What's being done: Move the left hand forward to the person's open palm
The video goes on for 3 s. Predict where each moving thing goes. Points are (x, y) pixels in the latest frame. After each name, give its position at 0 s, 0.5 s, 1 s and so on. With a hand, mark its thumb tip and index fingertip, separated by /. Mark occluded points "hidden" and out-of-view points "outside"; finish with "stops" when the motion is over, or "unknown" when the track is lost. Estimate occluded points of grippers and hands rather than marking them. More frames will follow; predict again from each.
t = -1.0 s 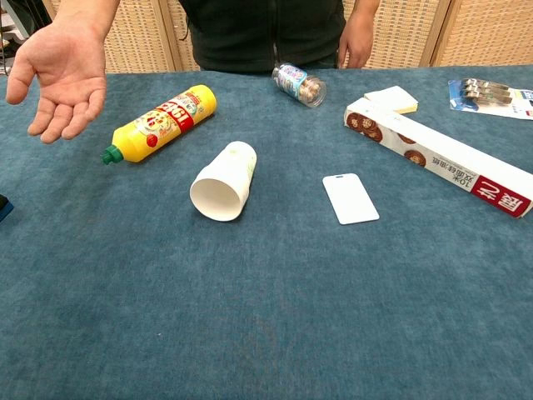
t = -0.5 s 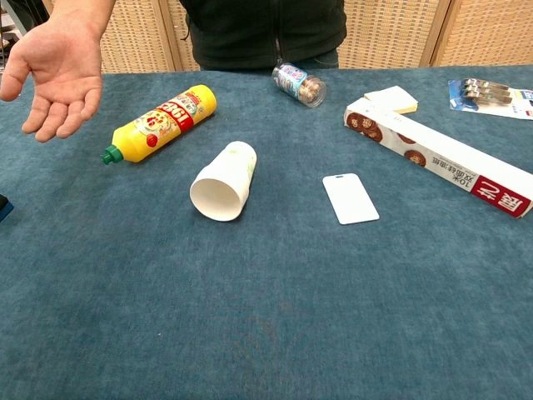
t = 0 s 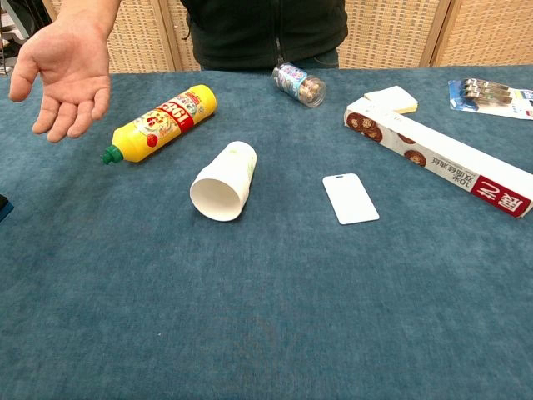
black and blue board eraser: (2, 208) (2, 208) hidden hidden hidden (35, 64) (37, 68)
human hand on the left: (16, 98)/(37, 132) (12, 100)/(35, 132) (14, 102)/(36, 134) (12, 99)/(32, 131) (4, 94)/(21, 125) (2, 86)/(10, 116) (0, 73)/(3, 104)
five-fingered robot hand: outside (0, 229)/(15, 192) outside outside outside (59, 93)/(53, 43) (57, 89)/(43, 48)

